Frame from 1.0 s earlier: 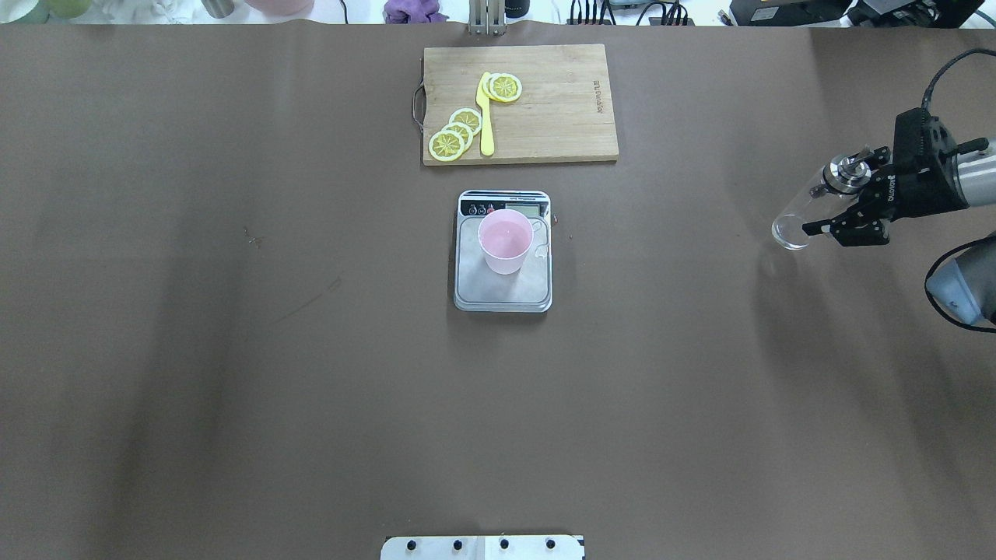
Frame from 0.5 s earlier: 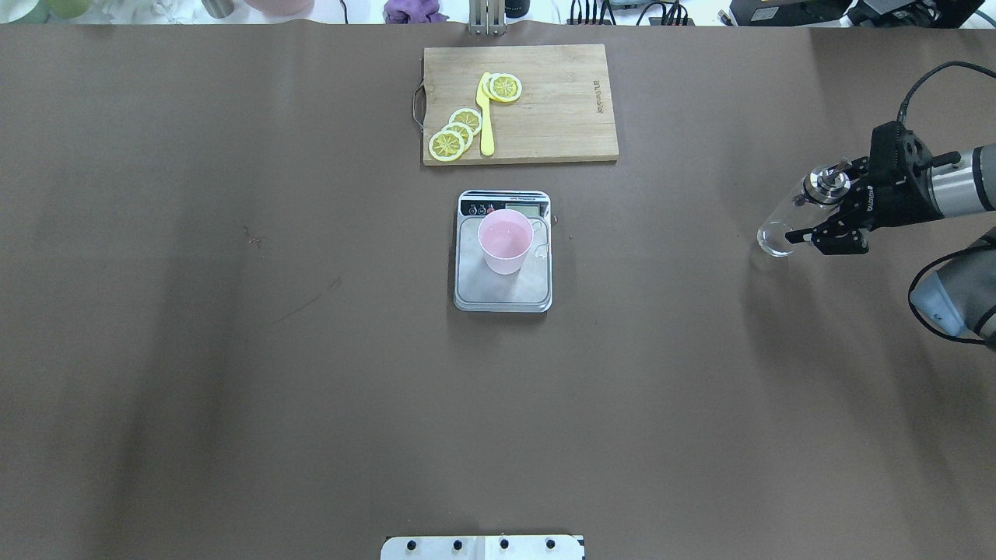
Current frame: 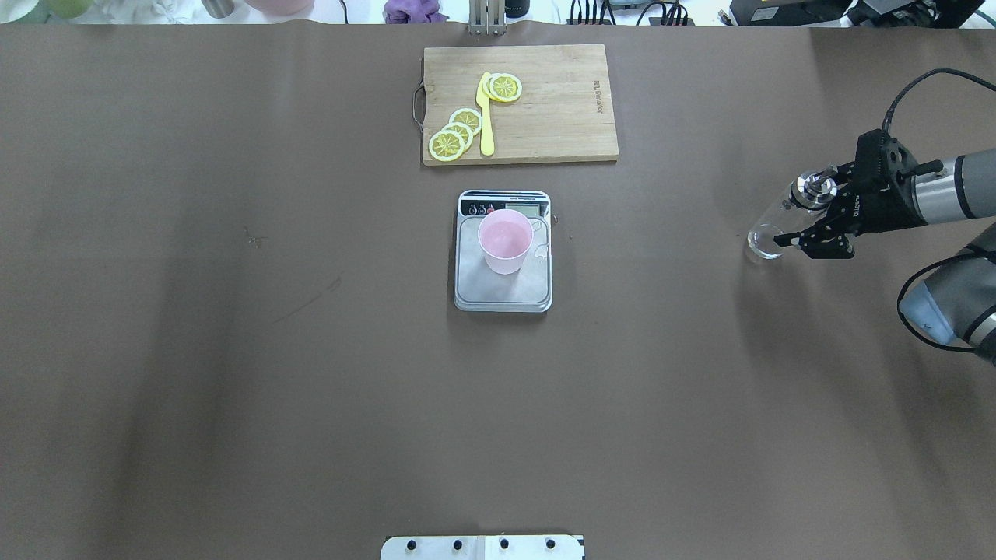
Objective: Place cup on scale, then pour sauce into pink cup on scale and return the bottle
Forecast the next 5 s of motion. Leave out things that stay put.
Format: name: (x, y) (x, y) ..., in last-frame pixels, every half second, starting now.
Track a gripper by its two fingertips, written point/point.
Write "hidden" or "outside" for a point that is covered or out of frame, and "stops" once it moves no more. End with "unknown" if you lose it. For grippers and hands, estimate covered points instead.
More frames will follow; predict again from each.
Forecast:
robot's right gripper: (776, 239)/(782, 206) (773, 240)/(780, 206) (775, 245)/(783, 200) (779, 247)/(788, 199) (817, 254)/(827, 207) (885, 226)/(908, 190) (925, 182)/(965, 175) (966, 166)/outside outside outside outside

